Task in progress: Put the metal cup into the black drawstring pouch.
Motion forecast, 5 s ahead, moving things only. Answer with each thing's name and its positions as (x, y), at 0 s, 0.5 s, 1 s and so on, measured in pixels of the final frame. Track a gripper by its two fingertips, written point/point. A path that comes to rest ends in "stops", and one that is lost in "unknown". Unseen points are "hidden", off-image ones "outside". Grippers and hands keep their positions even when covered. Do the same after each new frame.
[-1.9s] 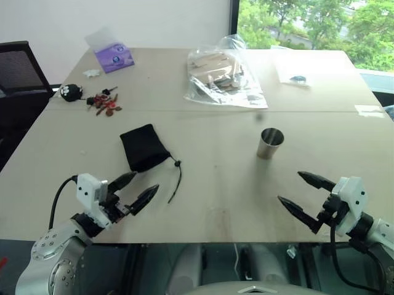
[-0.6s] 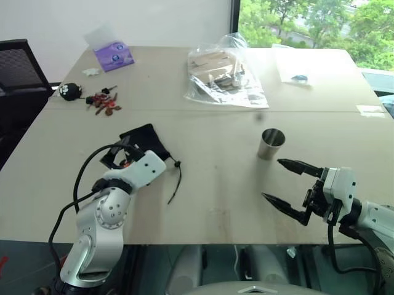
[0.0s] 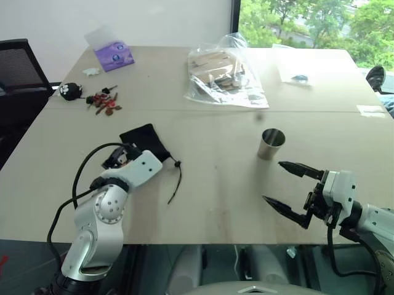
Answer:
black drawstring pouch: (145, 148) (177, 144) (209, 140) (214, 140) (215, 138) (209, 134) (205, 129) (194, 121) (183, 116) (181, 132) (177, 127)
metal cup: (270, 144) (270, 144) (270, 144) (277, 143) (268, 144) (240, 140) (226, 140) (211, 133) (199, 130) (205, 140) (204, 139)
left gripper: (135, 147)/(142, 154) (174, 146)/(177, 151) (213, 144)/(213, 147) (218, 143)/(218, 146) (221, 141)/(221, 144) (216, 135)/(216, 138) (214, 135)/(214, 138) (213, 136)/(213, 138) (207, 128)/(208, 131) (203, 126)/(203, 129) (200, 122)/(201, 125)
right gripper: (278, 162)/(262, 195) (289, 138)/(271, 162) (300, 114)/(279, 129) (290, 126)/(283, 132) (279, 133)/(277, 137) (254, 134)/(251, 138) (239, 140)/(236, 143) (222, 134)/(219, 137) (207, 125)/(203, 130) (229, 121)/(217, 134) (231, 131)/(214, 144)

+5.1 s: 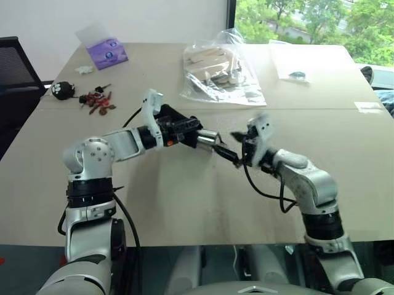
black drawstring pouch: (177, 125) (178, 127) (181, 124) (182, 132) (183, 135) (181, 132) (176, 134) (177, 135) (175, 136) (174, 137) (187, 132)
metal cup: (204, 138) (204, 139) hidden hidden hidden hidden hidden hidden hidden (188, 140) hidden
left gripper: (199, 121)/(200, 124) (200, 124)/(201, 126) (205, 122)/(206, 125) (204, 132)/(204, 135) (207, 134)/(208, 136) (203, 127)/(204, 130) (200, 131)/(201, 133) (196, 132)/(197, 135) (187, 129)/(189, 131) (178, 125)/(180, 127) (170, 121)/(172, 123)
right gripper: (230, 133)/(212, 146) (212, 138)/(204, 144) (199, 135)/(194, 141) (194, 133)/(190, 142) (202, 136)/(196, 147) (202, 135)/(197, 144) (199, 137)/(196, 143) (202, 136)/(200, 141) (202, 134)/(201, 138) (202, 133)/(201, 136) (219, 95)/(218, 98)

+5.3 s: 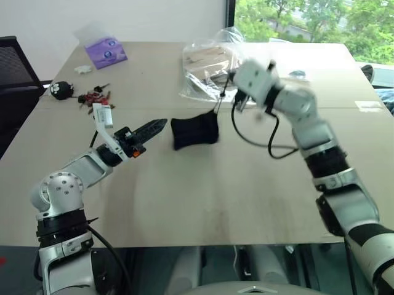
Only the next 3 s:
black drawstring pouch: (195, 130) (214, 114) (213, 117) (215, 116) (220, 125) (221, 133) (219, 133)
left gripper: (166, 119)/(167, 121) (208, 77)/(218, 83) (222, 67)/(232, 75) (218, 79)/(223, 84) (227, 103)/(230, 106) (211, 110)/(221, 119) (183, 118)/(197, 129)
right gripper: (230, 73)/(228, 76) (218, 44)/(217, 50) (216, 43)/(215, 49) (255, 14)/(254, 17) (291, 65)/(290, 67) (306, 136)/(292, 146) (310, 147)/(287, 163)

